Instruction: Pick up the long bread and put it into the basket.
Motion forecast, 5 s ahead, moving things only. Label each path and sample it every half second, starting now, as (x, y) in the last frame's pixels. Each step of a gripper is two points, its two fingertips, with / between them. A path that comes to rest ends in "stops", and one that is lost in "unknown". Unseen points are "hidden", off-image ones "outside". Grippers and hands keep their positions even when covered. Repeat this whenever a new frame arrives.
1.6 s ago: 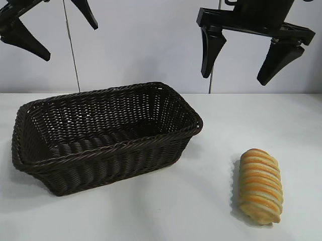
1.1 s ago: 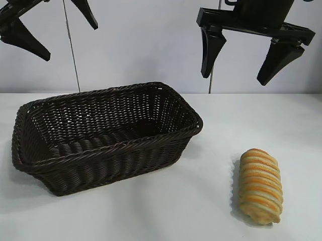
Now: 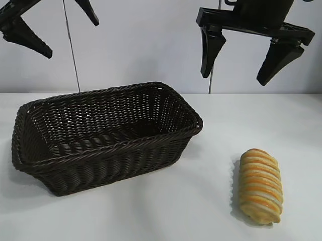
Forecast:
dark wicker basket: (107, 138) (107, 138) (107, 138) (107, 138) (106, 137) (106, 131) (112, 104) (121, 120) (129, 136) stops
left gripper: (50, 57)/(97, 25) (25, 94)/(72, 73) (0, 132)/(47, 121) (5, 158)/(57, 138) (17, 167)/(52, 153) (32, 149)/(44, 146) (47, 110)/(57, 109) (60, 123)/(71, 121) (74, 137)/(85, 133) outside outside
right gripper: (205, 77)/(261, 84) (205, 77)/(261, 84) (205, 77)/(261, 84) (203, 75)/(259, 83) (201, 74)/(257, 82) stops

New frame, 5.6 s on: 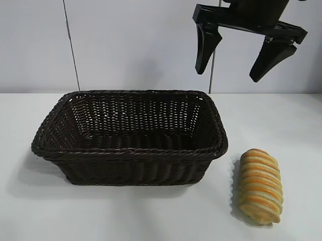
long ridged bread: (261, 186) (261, 186) (261, 186) (261, 186) (261, 186) (261, 186) (261, 186) (261, 186) (261, 186) (265, 186) (270, 169)
right gripper: (199, 74)/(254, 81) (198, 72)/(252, 80) (197, 71)/(251, 78) (199, 71)/(252, 77) (206, 73)/(260, 77) (230, 99)/(285, 103) (258, 129)/(313, 135) (261, 154)/(321, 161) (249, 172)/(309, 182) (254, 176)/(277, 183) (263, 158)/(270, 163)

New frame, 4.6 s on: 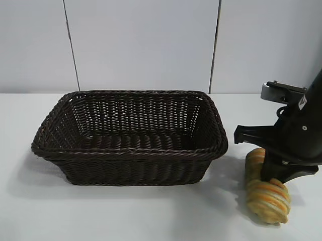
long ridged bread: (267, 186) (270, 161) (255, 116) (219, 90) (169, 92) (149, 105) (147, 123) (144, 138) stops
right gripper: (258, 176)/(266, 180) (264, 151)/(271, 155) (252, 107)/(260, 110) (218, 82)/(225, 84) (170, 85)/(172, 89) (155, 97)/(149, 103) (150, 115)/(142, 121) (155, 121)/(150, 127) (200, 82)/(215, 86) (245, 43)/(281, 45) (272, 19)/(320, 20)

